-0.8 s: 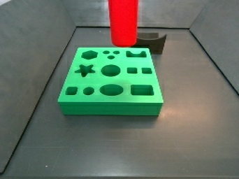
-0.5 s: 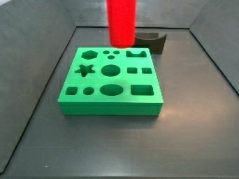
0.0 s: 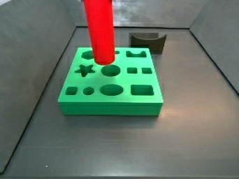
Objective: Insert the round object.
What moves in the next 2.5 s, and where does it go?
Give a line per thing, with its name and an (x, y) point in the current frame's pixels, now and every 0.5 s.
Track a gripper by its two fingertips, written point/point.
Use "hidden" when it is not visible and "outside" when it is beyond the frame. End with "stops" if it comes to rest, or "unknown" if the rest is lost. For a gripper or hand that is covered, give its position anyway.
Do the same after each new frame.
red cylinder peg: (100, 27) (104, 37) (105, 42) (110, 47) (112, 53) (112, 58)
gripper: outside (112, 16)/(94, 16) (112, 24)/(94, 24) (117, 23)/(100, 23) (121, 37)/(104, 36) (120, 44)/(104, 44)

